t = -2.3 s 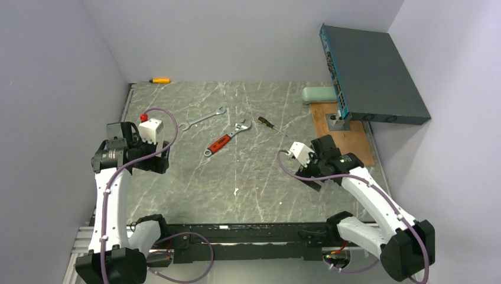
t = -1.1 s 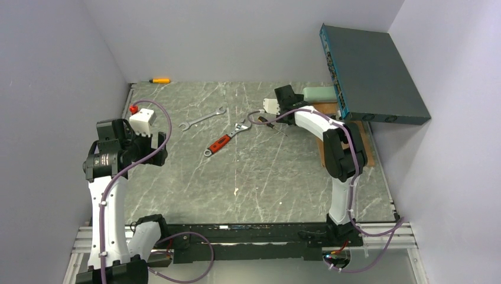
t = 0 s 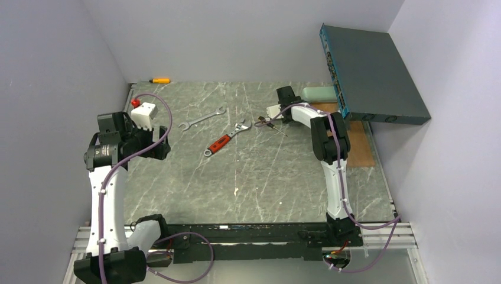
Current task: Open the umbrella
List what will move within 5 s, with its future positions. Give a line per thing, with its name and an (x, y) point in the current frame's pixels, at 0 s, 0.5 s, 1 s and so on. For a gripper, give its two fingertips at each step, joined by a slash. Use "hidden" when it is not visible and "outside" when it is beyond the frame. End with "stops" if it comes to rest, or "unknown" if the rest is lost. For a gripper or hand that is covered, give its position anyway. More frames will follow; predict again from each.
pale green zippered case: (320, 95) (320, 95) (320, 95) (306, 105) hidden hidden (246, 169) stops
robot's left gripper: (146, 142)/(169, 148) (147, 142)/(170, 147) (148, 142)/(170, 147) (148, 141)/(170, 146) (150, 141)/(172, 147) (149, 146)/(171, 151) (142, 143)/(163, 142) (152, 147)/(172, 148) (168, 149)/(183, 163) (191, 156)/(200, 173) (204, 161)/(207, 174)
robot's right gripper: (304, 113)/(301, 103) (307, 112)/(305, 105) (305, 106)/(305, 106) (299, 114)/(299, 113) (295, 147)/(295, 147) (256, 174)/(256, 173) (229, 163)/(235, 143) (257, 189)/(265, 169) (274, 180)/(277, 166) (256, 173)/(260, 152) (255, 178)/(258, 164)

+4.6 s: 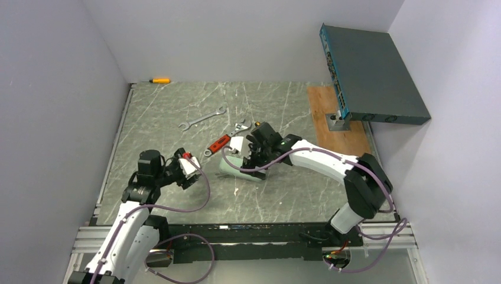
pale green zippered case: (242, 168) (245, 167) (256, 166) (258, 166) (258, 166) (260, 168) (262, 170) (261, 175) stops
robot's left gripper: (193, 158)/(201, 174) (207, 163)/(209, 175) (224, 154)/(227, 164) (231, 168)/(234, 176) (237, 170)/(240, 178) (240, 173)/(240, 173) (238, 169)/(238, 169) (243, 168)/(243, 168) (237, 164)/(240, 179) (240, 177)/(240, 190) (243, 184)/(243, 187)
robot's right gripper: (253, 175)/(256, 154) (256, 177)/(259, 163) (271, 175)/(269, 161) (274, 174)/(271, 162) (274, 174)/(271, 162) (276, 173)/(273, 161) (277, 174)/(274, 162) (276, 176)/(268, 164) stops

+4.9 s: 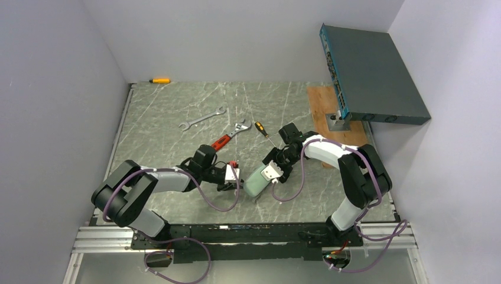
pale green zippered case: (260, 179) (262, 175) (265, 170) (269, 170) (266, 169) (262, 169) (259, 158) stops
robot's left gripper: (244, 183)/(243, 187) (243, 183)/(243, 183) (245, 183)/(245, 183) (252, 183)/(252, 183) (257, 188)/(257, 188) (252, 184)/(252, 184) (250, 170)/(250, 170) (253, 166)/(253, 166) (257, 170)/(257, 170) (246, 163)/(251, 170) (253, 164)/(257, 173)
robot's right gripper: (275, 174)/(266, 163) (279, 170)/(269, 151) (279, 155)/(286, 138) (274, 162)/(289, 158) (267, 161)/(273, 161) (266, 160)/(266, 160) (261, 149)/(262, 149) (269, 156)/(280, 155) (269, 163)/(271, 164) stops

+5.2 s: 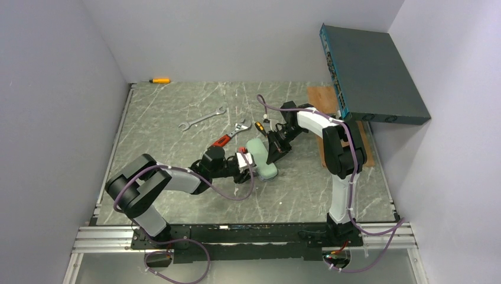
pale green zippered case: (261, 159) (261, 159) (261, 159) (262, 160) (262, 162) (263, 165) (264, 167) (265, 168) stops
robot's left gripper: (256, 166)/(258, 174) (256, 166)/(256, 174) (257, 170)/(257, 176) (258, 170)/(258, 170) (241, 145)/(241, 145) (239, 148)/(242, 152) (244, 169)/(248, 175) (249, 171)/(252, 176) (252, 174)/(252, 174) stops

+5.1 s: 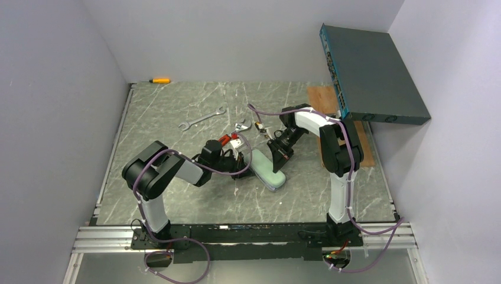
pale green zippered case: (267, 169) (266, 169) (267, 168) (268, 166) (270, 167) (269, 167) (265, 166) (263, 162) (264, 159) (267, 163) (270, 162)
robot's left gripper: (254, 172)/(255, 173) (246, 166)/(246, 166) (241, 162)/(241, 162) (244, 167)/(244, 167) (248, 170)/(248, 170) (246, 171)/(246, 171) (240, 171)/(240, 171) (239, 165)/(239, 165) (246, 178)/(246, 178) (250, 176)/(250, 176) (254, 178)/(254, 178)
robot's right gripper: (275, 172)/(275, 171) (275, 172)/(275, 171) (274, 169)/(274, 168) (269, 144)/(278, 133) (277, 162)/(296, 160) (283, 170)/(290, 170) (283, 167)/(284, 167) (282, 161)/(282, 161) (267, 130)/(279, 120) (282, 151)/(299, 153) (272, 157)/(282, 162)

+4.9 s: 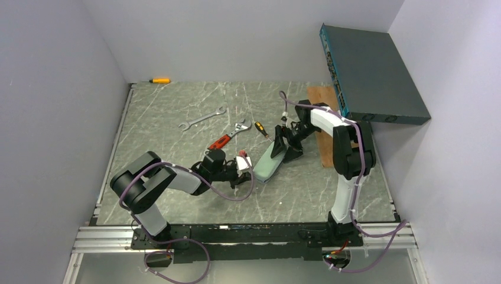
pale green zippered case: (270, 162) (268, 162) (268, 161) (266, 159) (262, 155) (259, 155) (259, 155) (259, 155) (260, 155) (263, 154) (267, 153)
folded lavender umbrella: hidden hidden hidden hidden (264, 155) (264, 155) (264, 155) (264, 155) (265, 155) (263, 145) (261, 135)
robot's left gripper: (253, 178)/(253, 178) (251, 178)/(251, 178) (255, 164)/(255, 164) (243, 143)/(248, 151) (224, 132)/(235, 148) (218, 132)/(230, 149) (218, 132)/(230, 148) (213, 129)/(226, 144) (199, 122)/(216, 135) (184, 122)/(203, 132) (162, 121)/(183, 126)
robot's right gripper: (272, 157)/(283, 162) (275, 160)/(276, 160) (275, 160)/(275, 160) (268, 151)/(272, 152) (265, 150)/(271, 151) (242, 146)/(248, 143) (268, 136)/(276, 132) (257, 154)/(270, 149) (262, 155)/(266, 154) (271, 143)/(271, 142) (239, 138)/(240, 138)

